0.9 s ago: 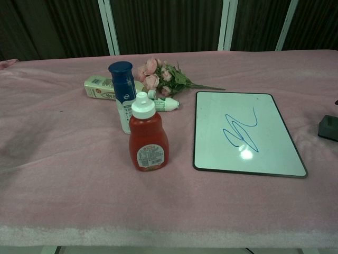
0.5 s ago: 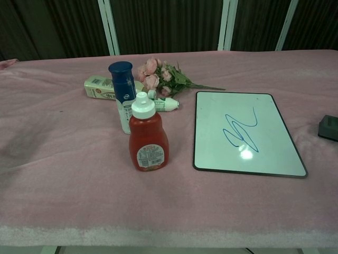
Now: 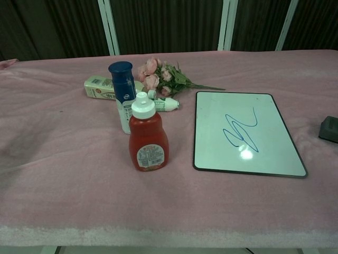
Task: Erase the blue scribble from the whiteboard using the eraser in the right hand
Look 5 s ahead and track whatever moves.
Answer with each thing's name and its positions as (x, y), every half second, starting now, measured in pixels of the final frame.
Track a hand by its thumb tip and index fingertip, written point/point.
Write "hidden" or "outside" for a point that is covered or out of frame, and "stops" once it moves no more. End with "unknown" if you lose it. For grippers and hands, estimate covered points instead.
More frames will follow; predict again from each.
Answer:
black whiteboard eraser: (336, 131) (337, 127) (315, 104) (258, 116) (242, 129) (238, 144) (237, 132) (240, 115) (249, 112) (262, 110) (259, 95)
right robot hand: outside outside (305, 105)/(308, 86) (254, 121)/(256, 104) (238, 134)/(239, 117) (234, 150)/(233, 131) (233, 140)/(232, 120) (235, 123)/(236, 104) (244, 119)/(245, 100) (256, 118)/(257, 99) (252, 103)/(256, 85)

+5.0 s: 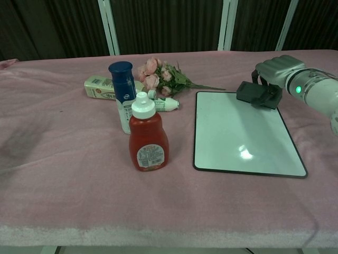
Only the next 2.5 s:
black whiteboard eraser: (259, 95) (272, 93) (327, 117) (327, 121) (326, 125) (325, 128)
right robot hand: (252, 103)/(256, 85) (267, 99)/(268, 80) (325, 123)/(327, 105) outside outside outside

